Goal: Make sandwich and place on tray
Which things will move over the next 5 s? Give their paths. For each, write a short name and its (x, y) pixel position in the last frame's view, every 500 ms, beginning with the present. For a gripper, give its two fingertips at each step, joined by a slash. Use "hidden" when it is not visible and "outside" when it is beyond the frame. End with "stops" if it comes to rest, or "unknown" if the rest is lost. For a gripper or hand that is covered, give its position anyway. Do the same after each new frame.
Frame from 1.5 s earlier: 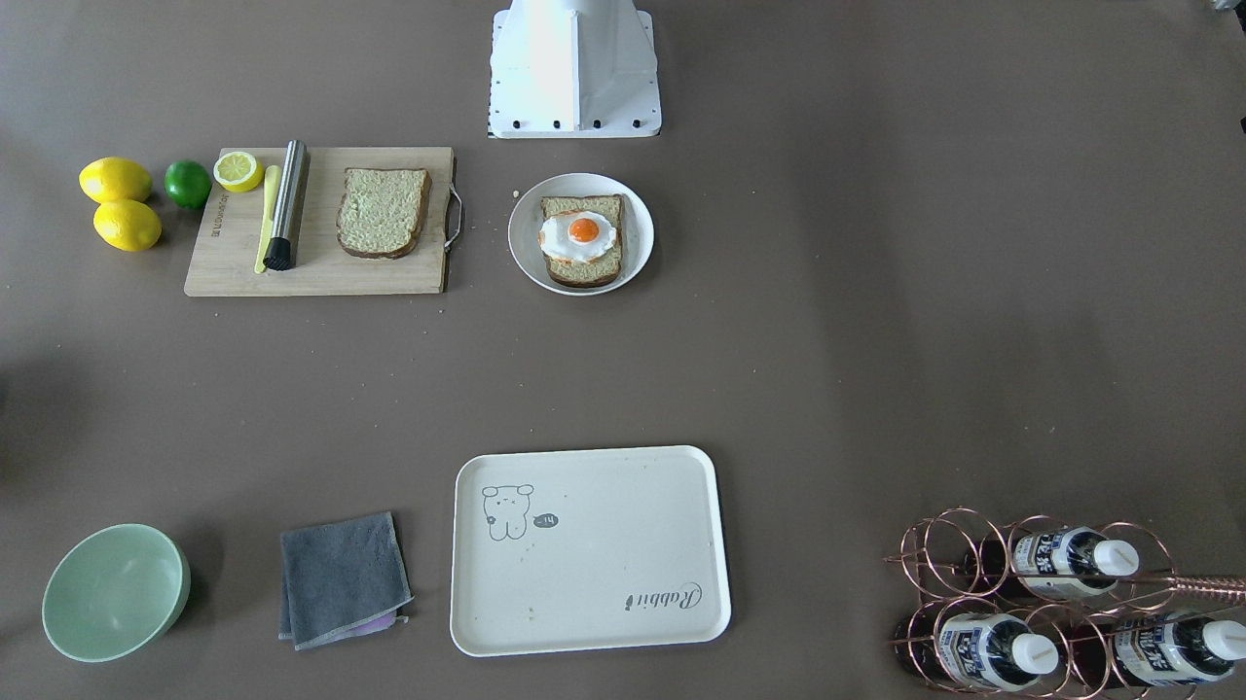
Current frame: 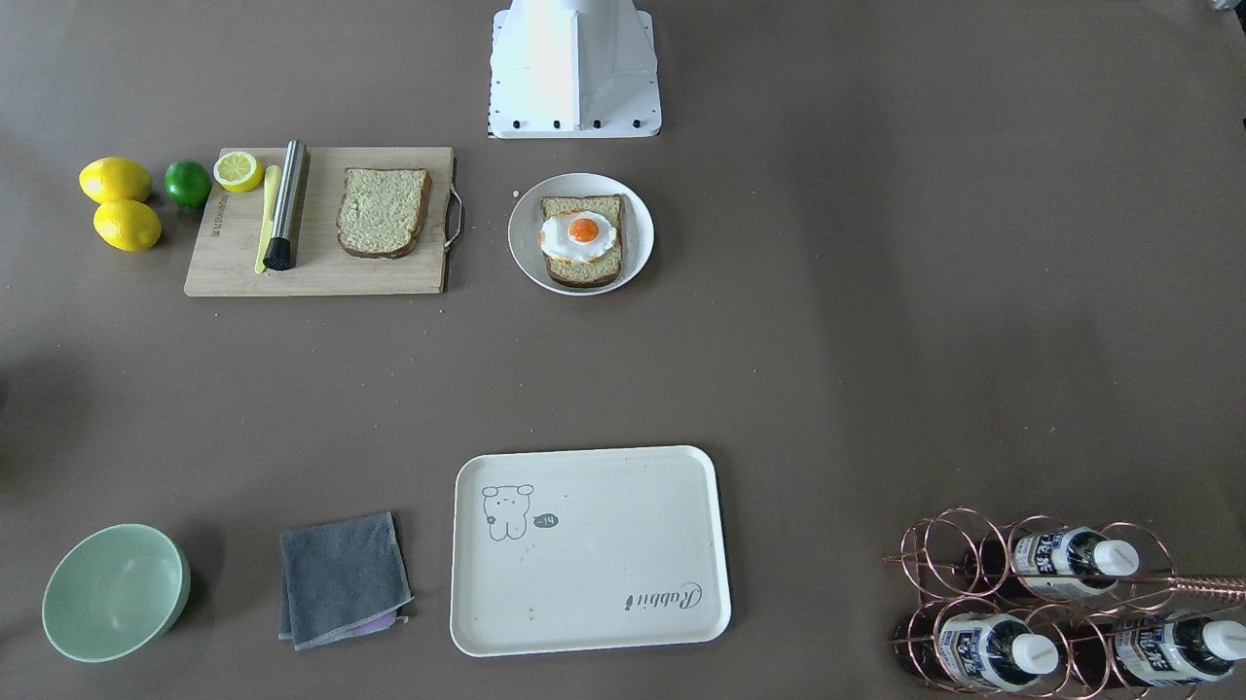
plain bread slice: (384, 212) (384, 212) (384, 212) (384, 212) (384, 212) (384, 212) (383, 213) (382, 214) (382, 216) (413, 207) (489, 209)
robot's right gripper: outside outside (31, 230)/outside (203, 232)/(142, 243) (334, 202)/(282, 208) (379, 210)/(338, 212) (376, 220)/(339, 221) (371, 224)/(346, 225) (359, 225)/(355, 225) (381, 217)/(378, 217) (478, 202)/(475, 203)

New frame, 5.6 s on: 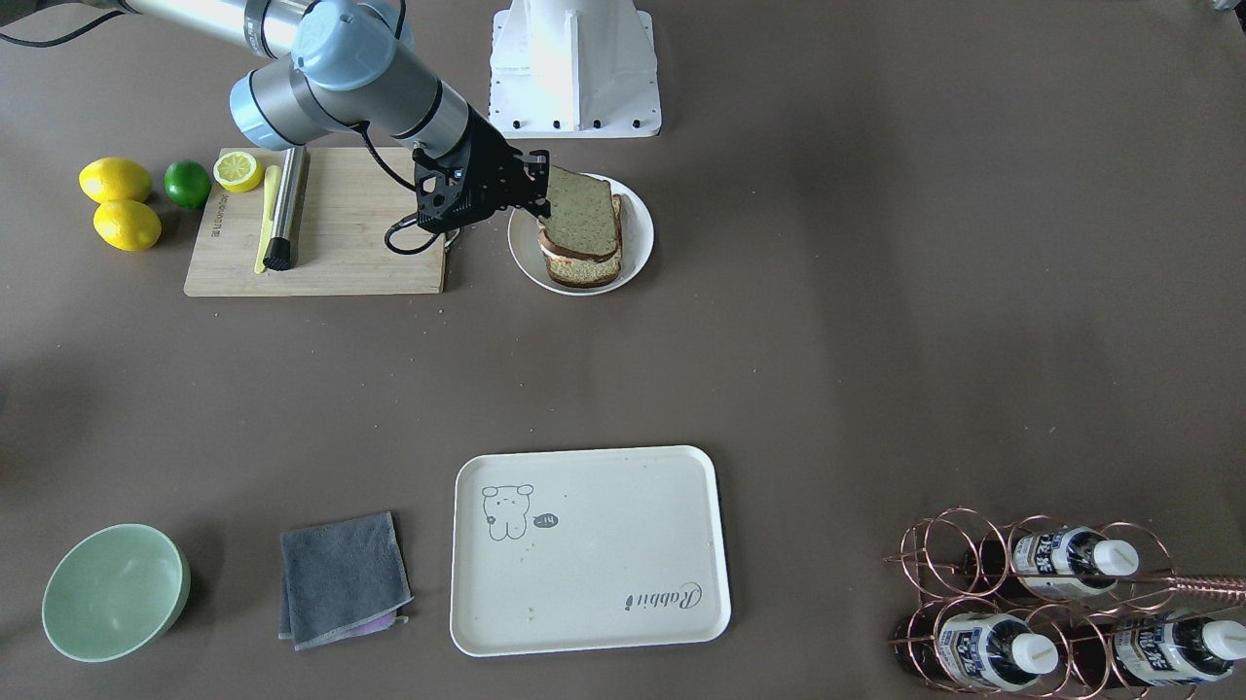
robot's left gripper: outside outside outside outside/(1244, 138) (1171, 167)/(1103, 165) (917, 186)/(854, 184) (762, 218)/(700, 218) (706, 240)/(652, 240) (688, 240)/(643, 241) (674, 244)/(638, 244) (664, 241)/(637, 241)
robot's right gripper: (552, 218)/(550, 219) (563, 223)/(561, 224) (567, 223)/(554, 226) (550, 226)/(505, 235) (474, 245)/(419, 252) (338, 262)/(278, 273) (174, 262)/(109, 279) (117, 244)/(50, 260) (106, 238)/(39, 254) stops

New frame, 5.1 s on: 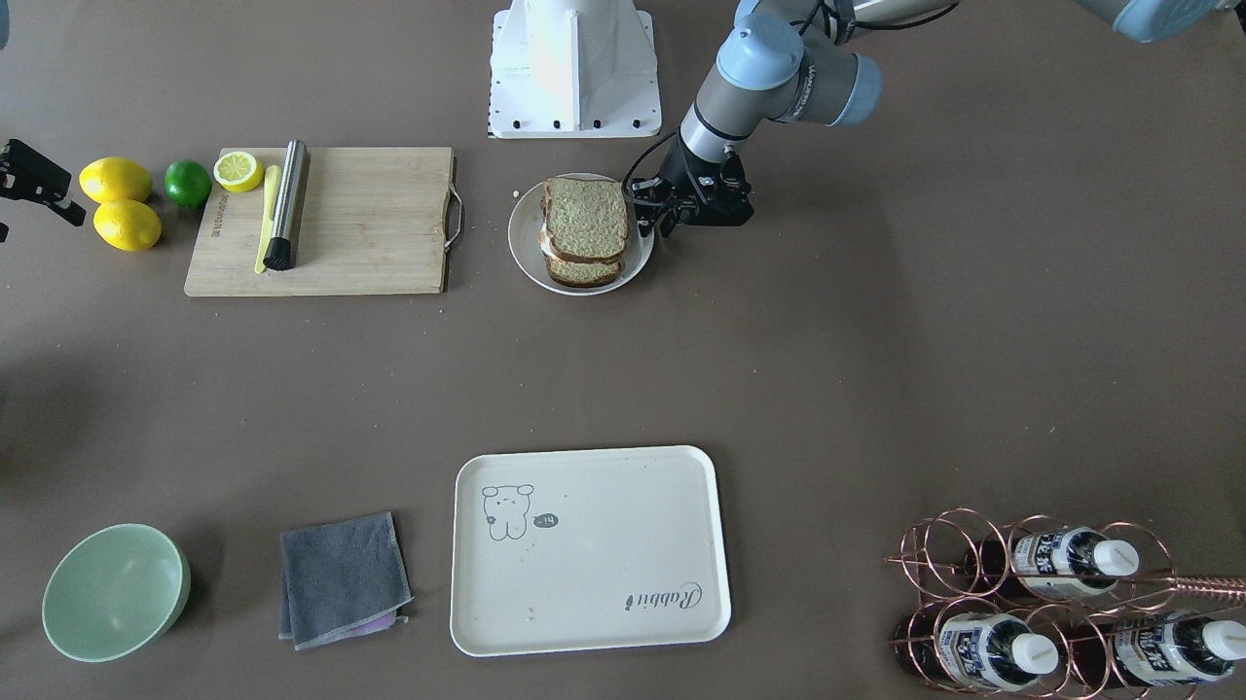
plain bread slice: (586, 220) (583, 230) (592, 283) (601, 336) (600, 429) (598, 523) (598, 538) stops
round white plate: (580, 233) (579, 242) (590, 297) (601, 351) (601, 444) (600, 537) (599, 550) stops
bread slice with fried egg: (582, 239) (581, 250) (590, 307) (600, 363) (599, 456) (598, 550) (598, 563) stops
robot's left gripper: (660, 239)/(636, 239) (643, 235)/(641, 235) (654, 256)/(653, 256) (678, 347)/(677, 347) (679, 474)/(678, 474) (688, 533)/(686, 533) (682, 539)/(677, 539) (731, 543)/(688, 547) (912, 477)/(859, 474) (1180, 333)/(1085, 316) outside
robot's right gripper: (100, 234)/(33, 250) (96, 229)/(29, 245) (96, 228)/(29, 244) (95, 227)/(28, 243) (97, 224)/(30, 241) (79, 225)/(12, 242) (67, 224)/(2, 240) (66, 225)/(0, 240) (42, 234)/outside outside outside

